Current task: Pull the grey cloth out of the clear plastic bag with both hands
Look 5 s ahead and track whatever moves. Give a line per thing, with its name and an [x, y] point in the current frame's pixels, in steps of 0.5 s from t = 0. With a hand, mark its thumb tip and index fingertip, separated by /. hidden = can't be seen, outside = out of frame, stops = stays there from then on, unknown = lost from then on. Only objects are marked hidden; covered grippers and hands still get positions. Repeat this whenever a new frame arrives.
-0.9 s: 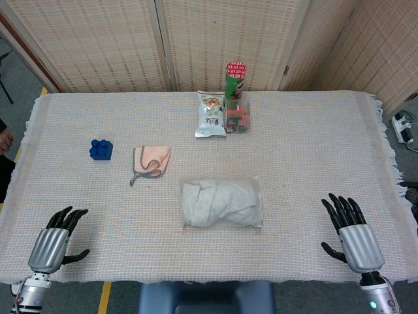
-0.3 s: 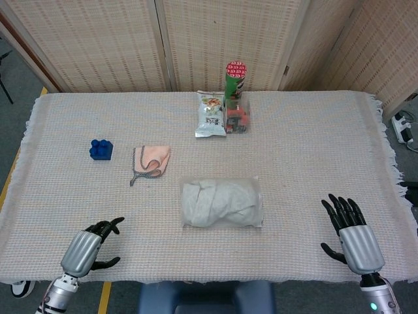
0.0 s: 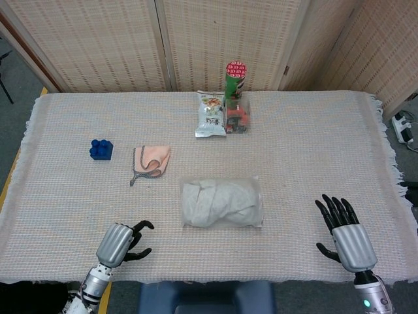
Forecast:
clear plastic bag: [221, 202] [221, 202] [221, 202] [221, 202] [221, 203] [221, 203] [220, 204] [219, 205] [216, 206] [215, 206] [210, 204]
left robot hand: [152, 249]/[154, 228] [173, 237]/[175, 224] [181, 229]/[183, 217] [189, 225]/[190, 215] [186, 223]/[187, 216] [188, 224]/[188, 219] [188, 227]/[188, 223] [186, 226]/[186, 222] [184, 226]/[184, 221] [182, 225]/[182, 220] [174, 220]/[174, 215]
right robot hand: [317, 243]/[315, 201] [320, 242]/[319, 198] [321, 240]/[321, 196] [322, 239]/[322, 196] [323, 239]/[323, 196] [318, 239]/[317, 196] [282, 221]/[278, 199] [263, 217]/[261, 196] [256, 223]/[255, 200] [254, 220]/[253, 203] [265, 208]/[265, 202]

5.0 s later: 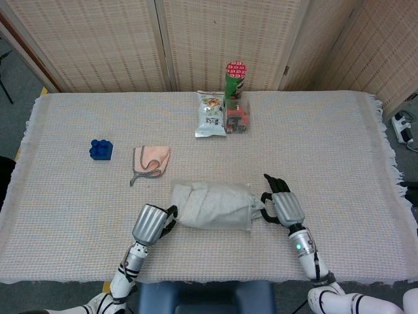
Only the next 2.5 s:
grey cloth: [215, 205] [232, 201] [272, 204] [289, 203] stops
clear plastic bag: [211, 205] [193, 200] [179, 205] [180, 211] stops
left robot hand: [175, 220]/[176, 216] [152, 211]/[152, 207] [136, 208]/[138, 200] [140, 210]/[144, 188] [135, 219]/[135, 176] [84, 243]/[80, 206]
right robot hand: [262, 209]/[263, 203] [302, 200]/[302, 194] [336, 193]/[337, 182] [349, 191]/[349, 167] [323, 219]/[325, 173] [327, 241]/[330, 196]

